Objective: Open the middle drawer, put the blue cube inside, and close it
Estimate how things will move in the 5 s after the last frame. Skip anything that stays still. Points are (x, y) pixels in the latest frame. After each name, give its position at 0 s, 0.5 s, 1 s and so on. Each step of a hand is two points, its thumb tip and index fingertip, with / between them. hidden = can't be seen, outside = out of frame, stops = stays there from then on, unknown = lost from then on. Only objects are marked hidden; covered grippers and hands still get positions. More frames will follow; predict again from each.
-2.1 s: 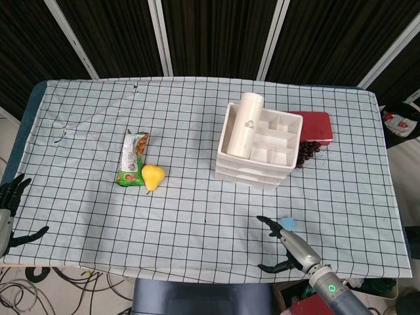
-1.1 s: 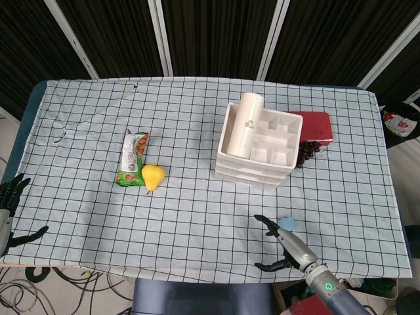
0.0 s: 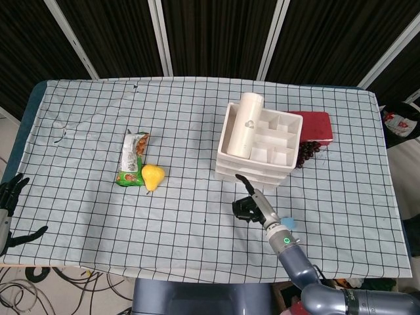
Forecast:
translucent middle drawer: (254, 155) (254, 155) (254, 155) (254, 155) (254, 154) (252, 155) (250, 161) (249, 164) (249, 164) (249, 164) (249, 167)
right robot hand: (234, 203)/(236, 175) (233, 194)/(236, 169) (236, 190)/(239, 169) (238, 189)/(242, 169) (237, 186)/(242, 167) (236, 186)/(238, 168) (236, 195)/(234, 178) (234, 207)/(235, 185) (241, 210)/(246, 181) (255, 206)/(259, 177) (263, 205)/(260, 187)

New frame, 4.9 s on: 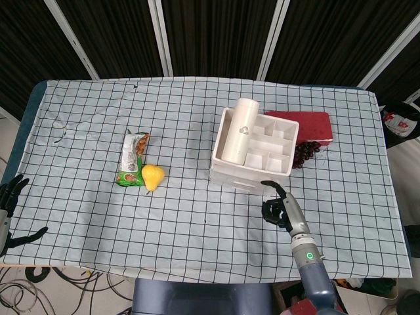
blue cube: hidden hidden hidden (287, 224) (287, 224) (287, 224) (287, 224) (287, 225) (290, 226) (304, 220) (278, 206)
translucent middle drawer: (249, 164) (245, 181) stops
right robot hand: (264, 203)/(261, 182) (261, 215)/(255, 203) (262, 228)/(268, 195) (293, 242)/(304, 201) (299, 253)/(304, 215) (290, 241)/(293, 215) (287, 234)/(289, 215) (287, 231)/(288, 217) (289, 232)/(290, 218) (304, 230)/(305, 212) (279, 215)/(279, 198)

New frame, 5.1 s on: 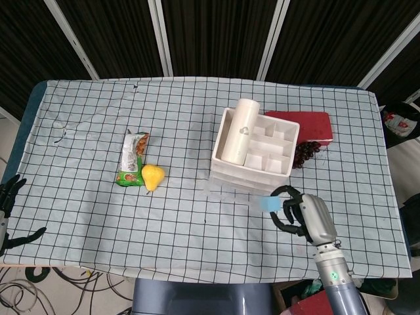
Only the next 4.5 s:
blue cube: (270, 203) (261, 188) (260, 197) (266, 198) (266, 199) (266, 199) (268, 191) (271, 180) hidden hidden
translucent middle drawer: (245, 181) (245, 181) (245, 181) (245, 181) (245, 181) (245, 181) (247, 175) (250, 162) (252, 157) (252, 157)
right robot hand: (272, 212)/(272, 195) (261, 196)/(262, 180) (265, 204)/(271, 185) (268, 229)/(274, 228) (247, 246)/(253, 248) (219, 233)/(226, 235) (215, 208)/(221, 210) (226, 189)/(232, 193) (239, 190)/(245, 194) (251, 205)/(257, 207)

